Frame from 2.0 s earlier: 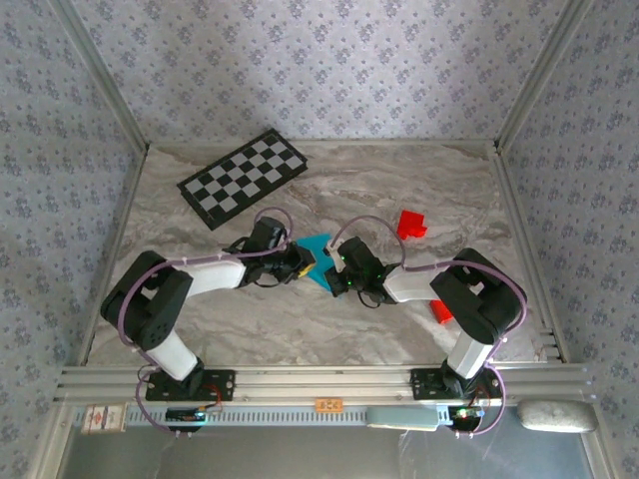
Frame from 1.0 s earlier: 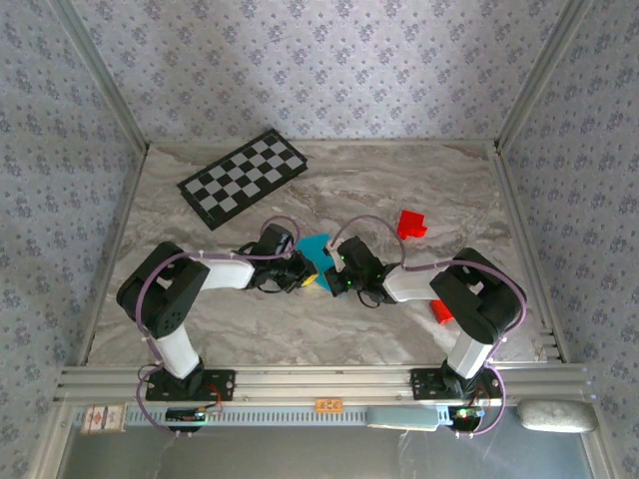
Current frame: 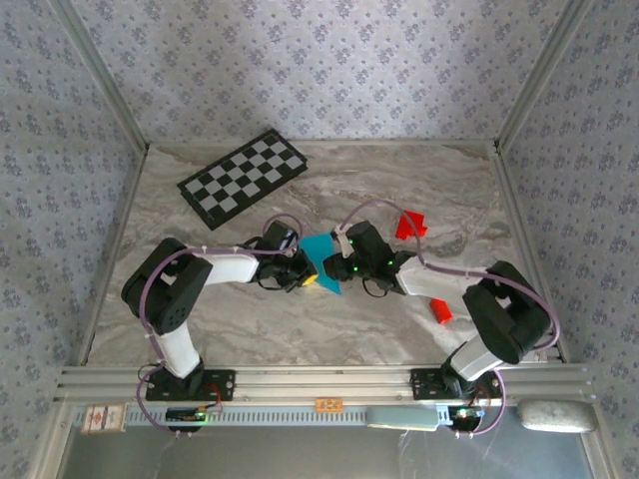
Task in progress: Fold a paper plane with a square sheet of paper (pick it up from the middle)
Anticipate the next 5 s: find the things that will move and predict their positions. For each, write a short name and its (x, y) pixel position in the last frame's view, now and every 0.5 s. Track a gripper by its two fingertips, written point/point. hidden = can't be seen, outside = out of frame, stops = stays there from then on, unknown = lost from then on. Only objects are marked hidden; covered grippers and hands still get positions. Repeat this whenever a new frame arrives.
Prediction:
robot's right gripper: (327, 264)/(337, 260) (331, 277)/(335, 276) (322, 284)/(324, 283) (327, 287)/(329, 287) (328, 288)/(331, 288) (332, 290)/(335, 289) (347, 298)/(349, 298) (331, 288)/(333, 288) stops

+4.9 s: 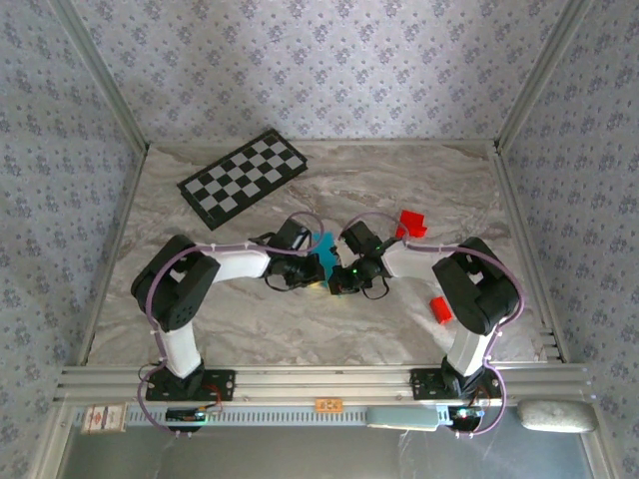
robot's left gripper: (321, 280)/(322, 279) (305, 270)/(306, 270) (275, 253)/(278, 252) (258, 259)/(273, 248) (276, 270)/(288, 254) (297, 271)/(305, 260) (301, 269)/(308, 259) (301, 271)/(309, 261) (299, 270)/(306, 261) (305, 269)/(310, 263) (308, 266)/(312, 261)
robot's right gripper: (332, 292)/(333, 292) (333, 292)/(334, 292) (332, 284)/(336, 284) (322, 265)/(336, 262) (322, 277)/(335, 276) (327, 270)/(338, 271) stops

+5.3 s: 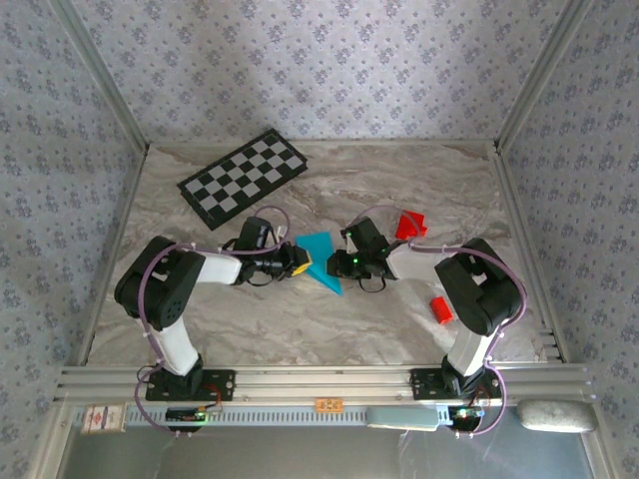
blue folded paper: (318, 258) (312, 254) (305, 253) stops
robot's left gripper: (309, 264)/(311, 261) (304, 263)/(305, 262) (298, 254)/(298, 253) (296, 256)/(297, 256) (296, 257)/(297, 256) (286, 255)/(292, 248) (279, 263)/(283, 257) (291, 261)/(294, 257) stops
robot's right gripper: (330, 269)/(338, 270) (334, 257)/(349, 254) (318, 272)/(331, 262) (315, 274)/(322, 268) (316, 273)/(321, 269) (318, 272)/(320, 270) (316, 271)/(318, 270) (316, 269)/(318, 268) (315, 270)/(320, 268) (313, 274)/(321, 269) (313, 276)/(323, 268)

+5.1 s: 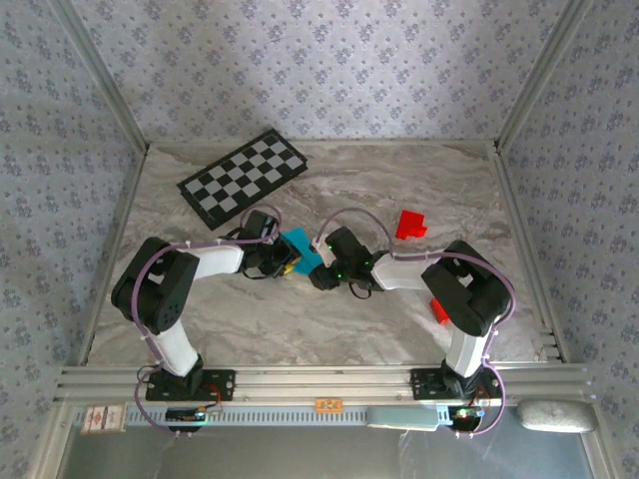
robot's right gripper: (313, 276)/(323, 268) (319, 271)/(322, 269) (317, 271)/(317, 270) (315, 275)/(315, 275) (312, 279)/(312, 279) (314, 277)/(315, 277) stops

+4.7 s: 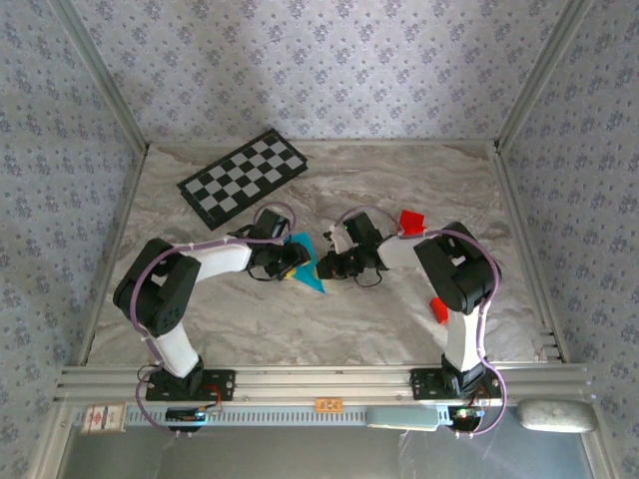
robot's left gripper: (295, 271)/(306, 262) (295, 255)/(305, 247) (297, 261)/(307, 254) (296, 264)/(305, 258) (295, 262)/(305, 255) (299, 253)/(304, 249) (305, 255)/(308, 252) (307, 259)/(310, 256) stops

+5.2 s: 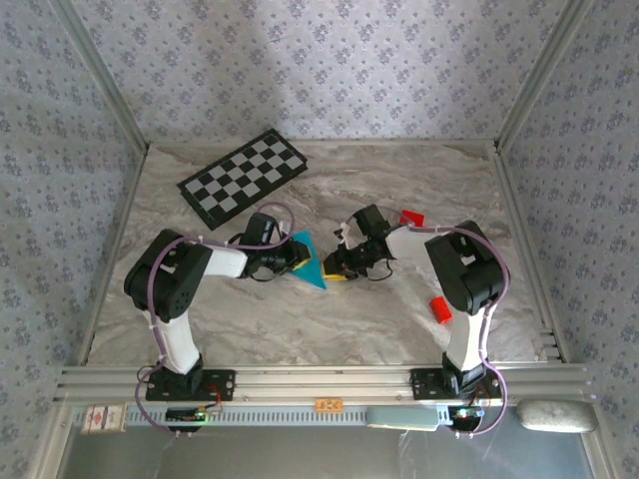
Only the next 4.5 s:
robot's right gripper: (323, 275)/(327, 276) (322, 274)/(328, 275) (322, 280)/(324, 281) (322, 281)/(328, 282) (318, 275)/(321, 276) (316, 278)/(319, 278) (317, 282)/(319, 283) (318, 283)/(320, 284) (321, 286)/(324, 286) (325, 290)/(328, 290)

